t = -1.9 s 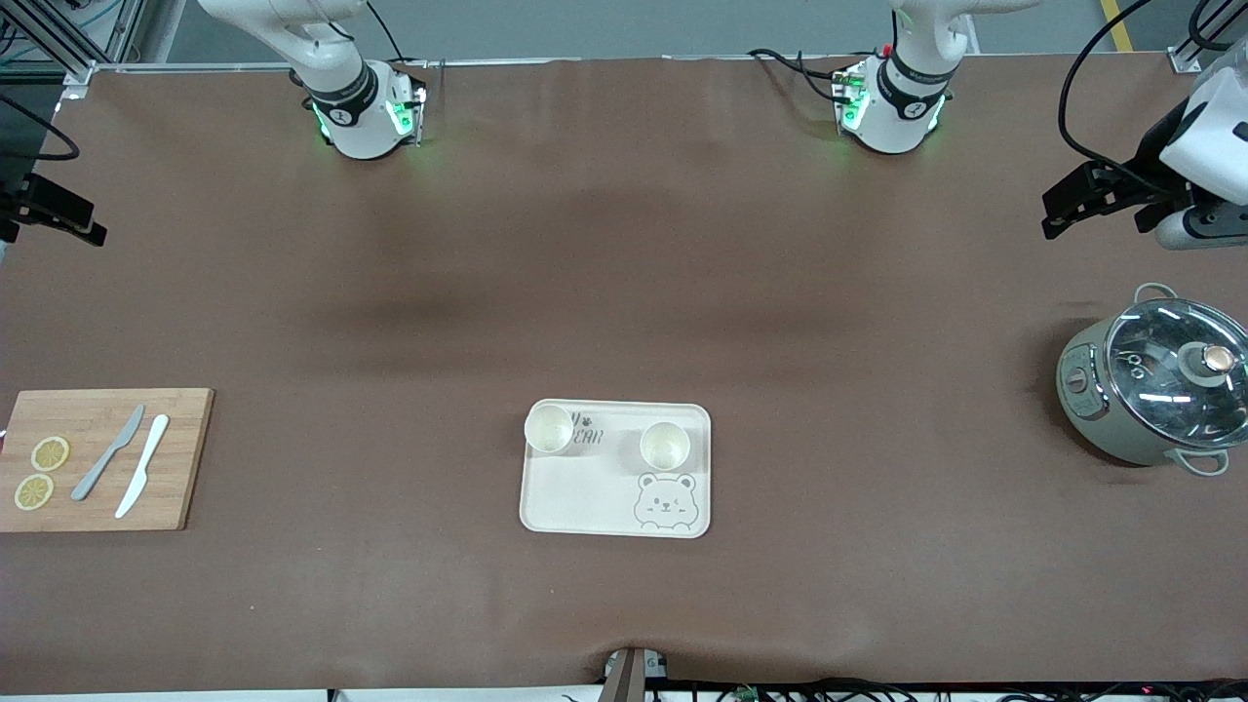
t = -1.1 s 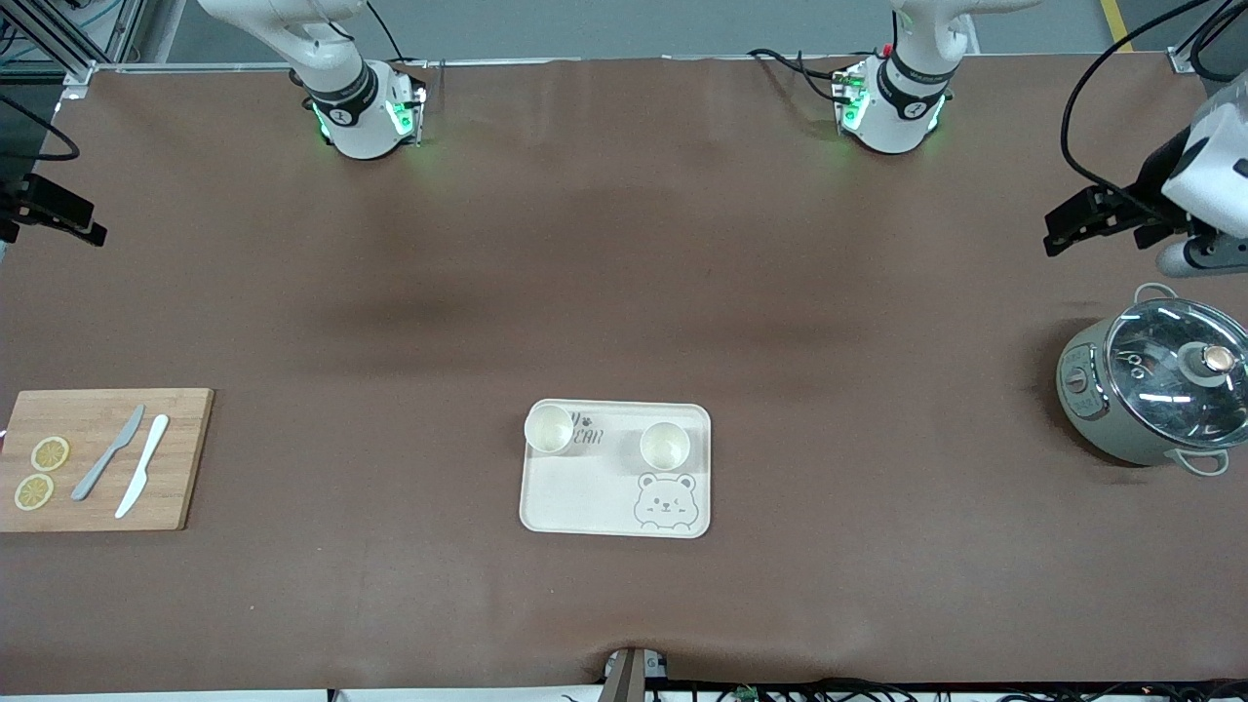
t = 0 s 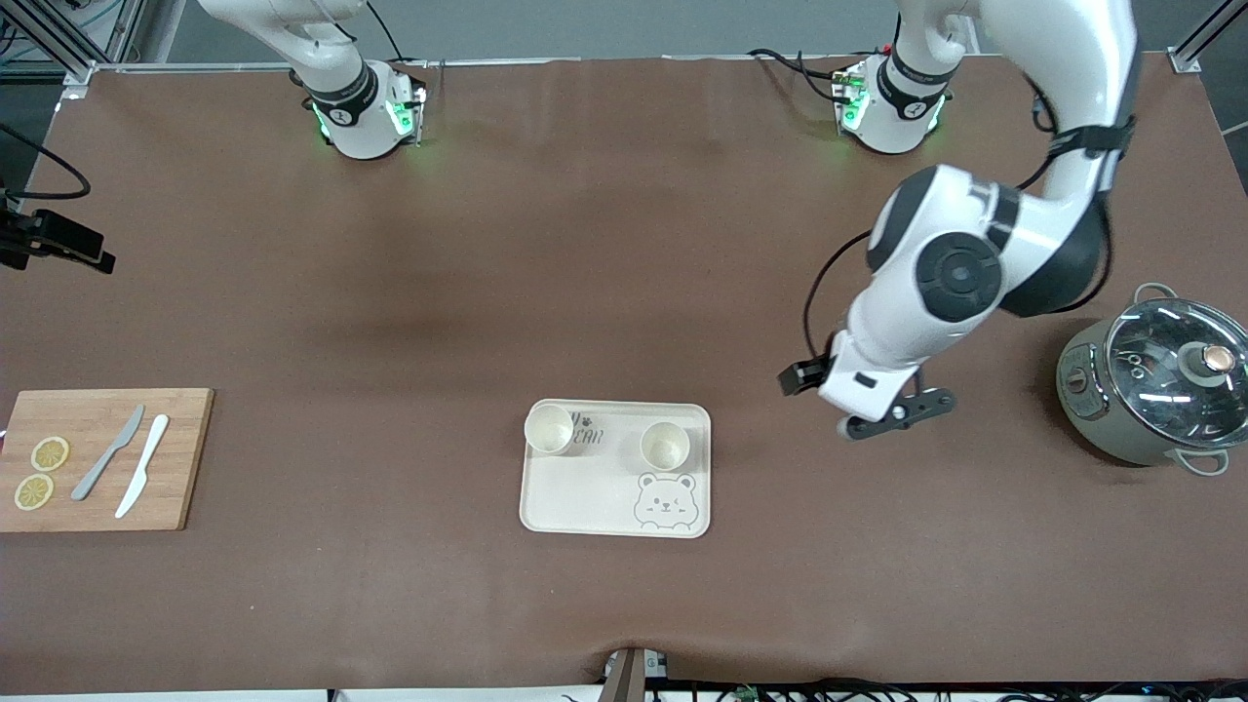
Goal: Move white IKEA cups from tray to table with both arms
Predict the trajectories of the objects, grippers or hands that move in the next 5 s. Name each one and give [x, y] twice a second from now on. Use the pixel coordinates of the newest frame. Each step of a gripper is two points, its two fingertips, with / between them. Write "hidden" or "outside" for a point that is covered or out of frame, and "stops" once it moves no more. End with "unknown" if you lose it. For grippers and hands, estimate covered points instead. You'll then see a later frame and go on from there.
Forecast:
white cup: [550, 427] [550, 427] [550, 427] [550, 427] [550, 427] [550, 427] [550, 427] [547, 427] [537, 428] [503, 430] [398, 424]
white cup: [665, 445] [665, 445] [665, 445] [671, 454] [678, 464] [750, 462] [837, 458] [902, 453] [906, 447] stops
robot's left gripper: [800, 385]/[860, 367] [703, 420]/[754, 397] [672, 448]/[708, 432] [671, 455]/[689, 447] [688, 462]/[690, 462] [787, 488]/[789, 487] [883, 470]/[885, 469] [918, 441]/[920, 440] [919, 436]/[920, 434] [912, 438]/[923, 427] [923, 449]/[961, 414]
robot's right gripper: [29, 262]/[109, 265] [46, 306]/[125, 309] [124, 377]/[195, 377] [192, 387]/[255, 395] [313, 398]/[369, 418] [431, 416]/[479, 442] [469, 420]/[516, 444] [504, 407]/[552, 426] [522, 415]/[539, 422] [490, 423]/[491, 423] [371, 417]/[373, 418]

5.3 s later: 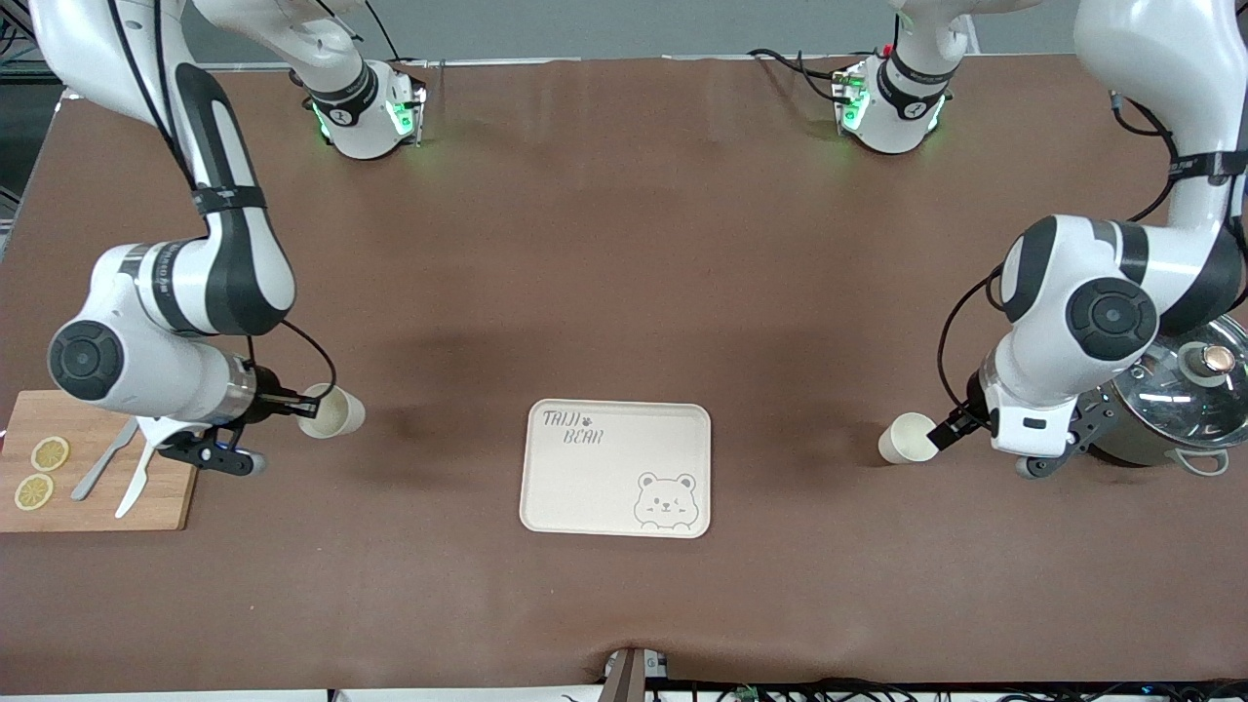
white cup: [331, 411] [283, 388] [273, 368] stops
robot's left gripper: [942, 437]/[989, 400] [988, 395]/[1049, 367] [1017, 358]/[1088, 337] [1043, 343]/[1117, 322] [1063, 311]/[1145, 294] [1091, 268]/[1184, 257] [1091, 238]/[1179, 229] [1058, 238]/[1145, 233] [1046, 239]/[1130, 235] [1058, 242]/[1142, 236] [1058, 244]/[1141, 239]
robot's right gripper: [308, 407]/[310, 407] [260, 387]/[261, 387] [248, 367]/[250, 367] [237, 365]/[264, 367] [169, 375]/[223, 376] [83, 369]/[153, 362] [32, 329]/[108, 328] [49, 254]/[123, 254] [39, 224]/[115, 226] [24, 223]/[103, 229] [19, 222]/[100, 228]

